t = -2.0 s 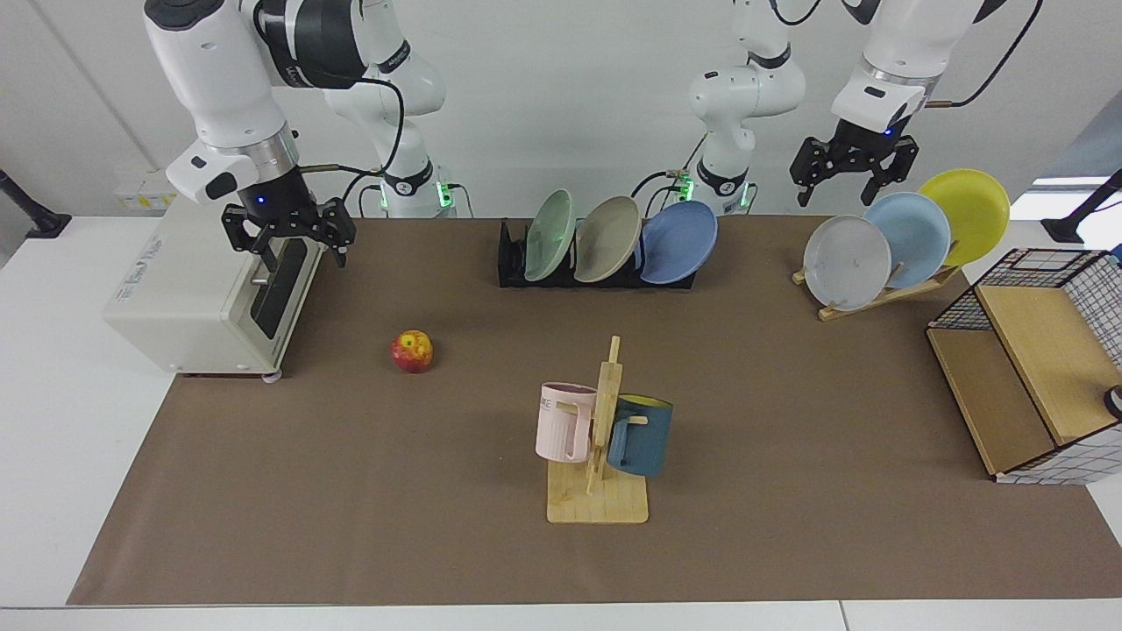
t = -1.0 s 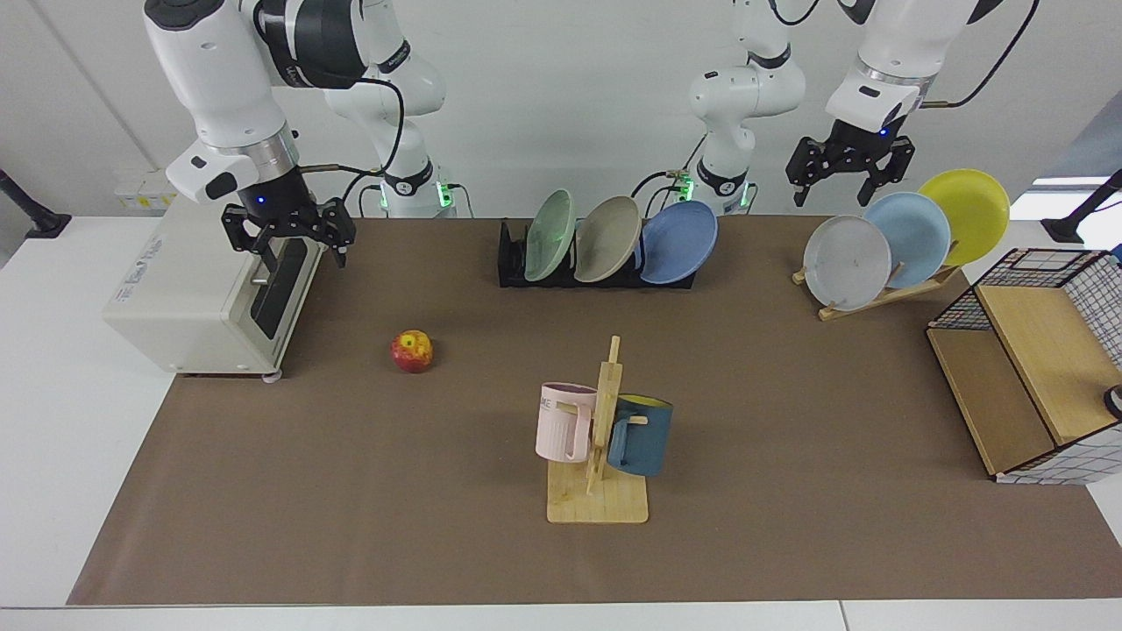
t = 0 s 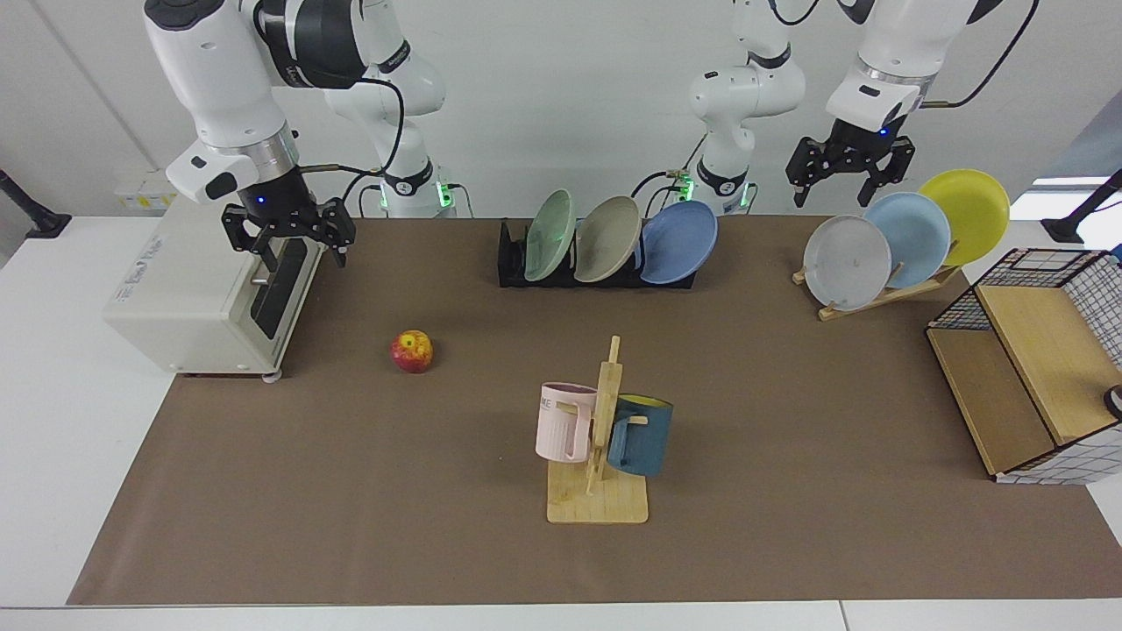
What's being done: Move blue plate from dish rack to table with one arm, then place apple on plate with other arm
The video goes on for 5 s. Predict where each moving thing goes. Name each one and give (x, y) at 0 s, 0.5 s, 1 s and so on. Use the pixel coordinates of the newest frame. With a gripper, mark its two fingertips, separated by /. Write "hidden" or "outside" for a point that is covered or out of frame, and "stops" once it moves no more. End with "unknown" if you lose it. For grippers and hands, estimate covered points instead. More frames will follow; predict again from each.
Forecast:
red-yellow apple: (412, 351) (412, 351) (412, 351) (412, 351) (412, 351) (412, 351) (412, 351) (412, 351) (412, 350) (402, 334) (391, 317)
robot's left gripper: (800, 206)/(860, 205) (799, 206)/(859, 205) (787, 206)/(847, 205) (729, 205)/(785, 202) (690, 230)/(738, 221) (692, 238)/(739, 229) (696, 240)/(741, 231) (695, 240)/(737, 233) (704, 242)/(727, 238) (711, 239)/(715, 238) (708, 219)/(711, 218)
robot's right gripper: (278, 271)/(342, 266) (278, 271)/(342, 266) (292, 270)/(355, 264) (346, 275)/(403, 269) (370, 311)/(421, 308) (377, 342)/(425, 342) (384, 360)/(431, 362) (395, 358)/(440, 360) (402, 358)/(438, 360) (388, 337)/(427, 338) (378, 324)/(418, 325)

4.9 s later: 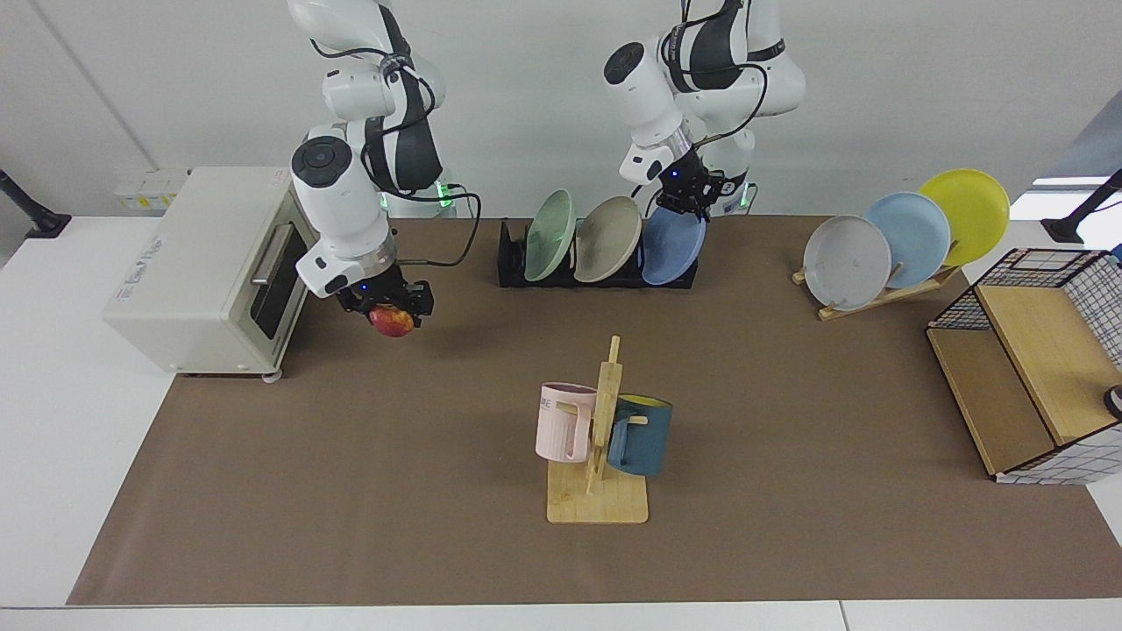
blue plate: (673, 240) (685, 230) (715, 249) (658, 279) (610, 311) (586, 330) (583, 338) stops
red-yellow apple: (391, 317) (389, 317) (389, 317) (389, 317) (389, 317) (389, 317) (389, 317) (391, 318) (416, 321) (494, 323) (556, 327)
robot's left gripper: (704, 223)/(707, 221) (715, 203)/(718, 201) (759, 224)/(763, 222) (703, 273)/(707, 272) (654, 310)/(657, 310) (628, 329)/(631, 329) (626, 341)/(629, 341) (629, 350)/(657, 350) (657, 322)/(702, 319) (739, 255)/(793, 252) (806, 226)/(867, 225)
robot's right gripper: (379, 323)/(419, 325) (376, 324)/(417, 326) (376, 324)/(416, 326) (376, 324)/(416, 326) (376, 324)/(416, 326) (376, 324)/(416, 326) (376, 324)/(416, 326) (376, 324)/(416, 326) (404, 329)/(444, 331) (477, 328)/(516, 332) (544, 335)/(581, 341)

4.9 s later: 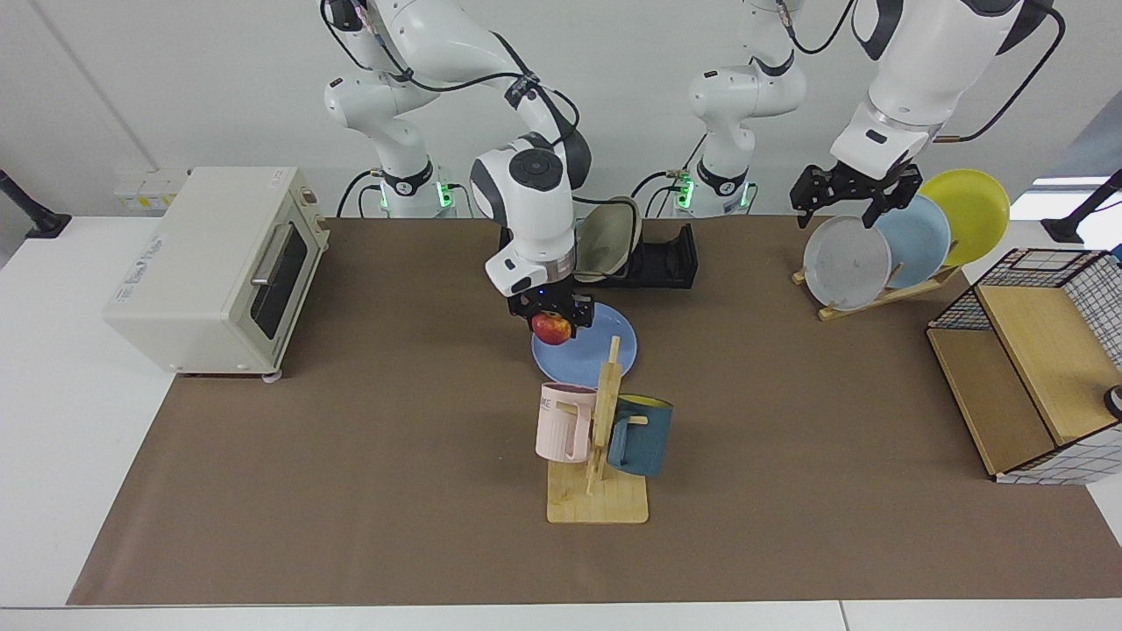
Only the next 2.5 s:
red-yellow apple: (552, 324) (571, 339) (591, 349) stops
robot's left gripper: (802, 227)/(863, 226) (817, 227)/(877, 225) stops
robot's right gripper: (534, 329)/(571, 335) (558, 348)/(594, 354) (568, 343)/(611, 352) (494, 333)/(544, 337) (349, 350)/(407, 343) (310, 288)/(371, 281)

